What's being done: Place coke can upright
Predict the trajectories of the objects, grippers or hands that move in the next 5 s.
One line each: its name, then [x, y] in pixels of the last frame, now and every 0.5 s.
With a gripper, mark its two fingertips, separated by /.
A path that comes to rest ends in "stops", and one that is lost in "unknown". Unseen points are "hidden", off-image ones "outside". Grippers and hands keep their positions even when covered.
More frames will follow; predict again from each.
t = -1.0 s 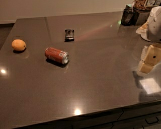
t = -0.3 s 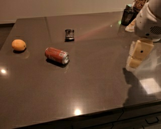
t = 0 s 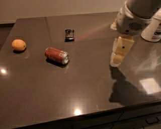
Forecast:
robot gripper: [114, 65]/[114, 50] [92, 62]/[92, 47] [76, 61]/[76, 47] [64, 62]/[65, 47] [51, 62]/[53, 48] [45, 66]/[49, 51] [42, 67]/[48, 52] [44, 66]/[50, 51] [47, 64]/[54, 50] [51, 60]/[55, 51] [50, 56]/[53, 48]

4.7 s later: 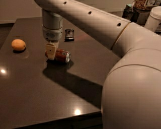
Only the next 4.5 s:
red coke can: [58, 55] [56, 52] [56, 48] [58, 46] [63, 47] [65, 48] [66, 49] [66, 50] [66, 51] [66, 52]
robot gripper: [51, 59]/[55, 51] [50, 55]/[53, 47] [51, 50]/[53, 43] [53, 47]/[55, 40] [58, 48]/[59, 40] [61, 49]/[61, 41] [63, 50]/[63, 42] [64, 51]/[64, 42] [64, 53]/[64, 41] [63, 55]/[64, 40]

